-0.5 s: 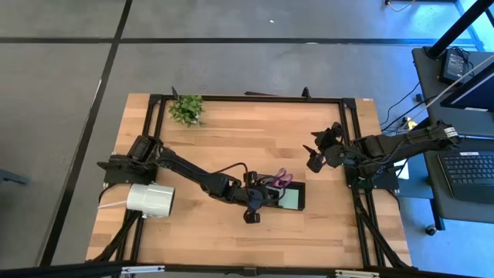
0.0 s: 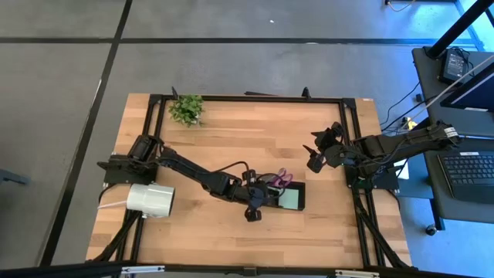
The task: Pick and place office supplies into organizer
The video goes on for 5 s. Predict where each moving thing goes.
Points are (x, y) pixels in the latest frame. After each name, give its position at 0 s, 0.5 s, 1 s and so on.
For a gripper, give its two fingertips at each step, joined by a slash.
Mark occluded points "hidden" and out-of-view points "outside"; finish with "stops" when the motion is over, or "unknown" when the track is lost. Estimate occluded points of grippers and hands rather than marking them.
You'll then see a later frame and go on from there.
robot's left gripper: (265, 194)/(266, 198) (263, 199)/(264, 204) (245, 149)/(246, 153) (218, 119)/(219, 123) (200, 106)/(202, 109) (185, 92)/(188, 94) (184, 88)/(187, 91) (175, 95)/(177, 97) (171, 102)/(173, 103) (174, 108)/(177, 109) (175, 109)/(178, 110)
robot's right gripper: (303, 145)/(311, 134) (303, 145)/(311, 134) (305, 141)/(314, 131) (314, 128)/(325, 119) (325, 112)/(337, 104) (324, 93)/(337, 83) (345, 77)/(360, 71) (337, 87)/(349, 83) (339, 95)/(350, 91) (339, 95)/(350, 92) (346, 96)/(356, 93)

